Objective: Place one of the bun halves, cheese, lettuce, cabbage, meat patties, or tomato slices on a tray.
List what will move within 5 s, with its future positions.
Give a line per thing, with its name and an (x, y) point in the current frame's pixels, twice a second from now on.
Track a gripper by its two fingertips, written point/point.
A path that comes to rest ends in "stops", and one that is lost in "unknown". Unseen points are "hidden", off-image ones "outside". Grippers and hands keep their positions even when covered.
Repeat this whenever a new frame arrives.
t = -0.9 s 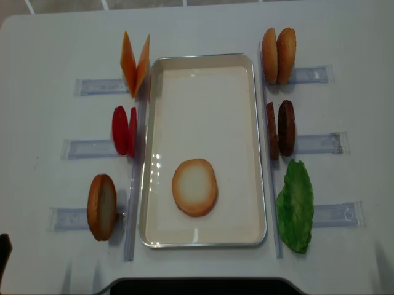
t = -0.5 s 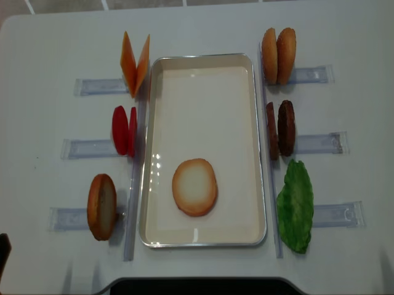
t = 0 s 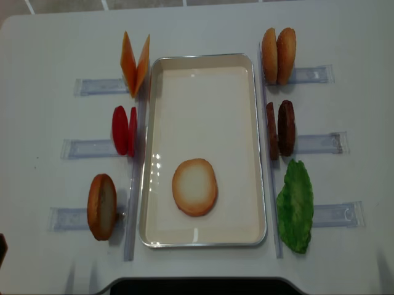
green lettuce leaf: (297, 203) (297, 203) (297, 203) (297, 203) (297, 203) (288, 200) (262, 190) (237, 180) (215, 175) (198, 175) (180, 175)
right gripper: outside outside (355, 188)/(354, 175) (308, 175)/(305, 160) (295, 186)/(286, 169) (280, 191)/(270, 173) (262, 182)/(255, 167) (244, 173)/(240, 162) (225, 169)/(223, 160) (205, 169)/(203, 161) (185, 168)/(183, 161)

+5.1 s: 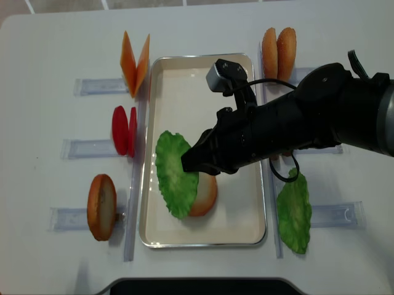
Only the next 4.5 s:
green lettuce leaf: (177, 174) (177, 180) (180, 182) (183, 182) (185, 181) (188, 182) (192, 184) (195, 185) stops
right gripper: (184, 167)/(182, 160) (183, 172)/(181, 165) (187, 174)/(184, 166) (191, 174)/(188, 166) (195, 174)/(192, 166) (203, 172)/(198, 163) (218, 167)/(207, 156) (253, 156)/(238, 145) (362, 132)/(350, 121) (393, 157)/(389, 144)

